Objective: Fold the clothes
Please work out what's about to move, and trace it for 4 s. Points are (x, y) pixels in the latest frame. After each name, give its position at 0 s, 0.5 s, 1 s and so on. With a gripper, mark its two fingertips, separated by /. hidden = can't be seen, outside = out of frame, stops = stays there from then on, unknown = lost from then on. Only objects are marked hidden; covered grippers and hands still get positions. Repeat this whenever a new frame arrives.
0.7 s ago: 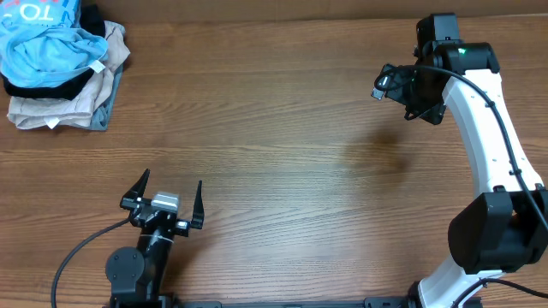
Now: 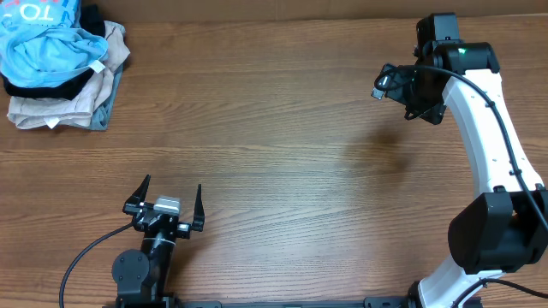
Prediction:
robot's right gripper: (377, 95)/(416, 113) (377, 95)/(416, 113) (368, 95)/(408, 111) (406, 47)/(460, 64) (398, 117)/(447, 115) (376, 173)/(417, 163) (373, 181)/(414, 172) stops

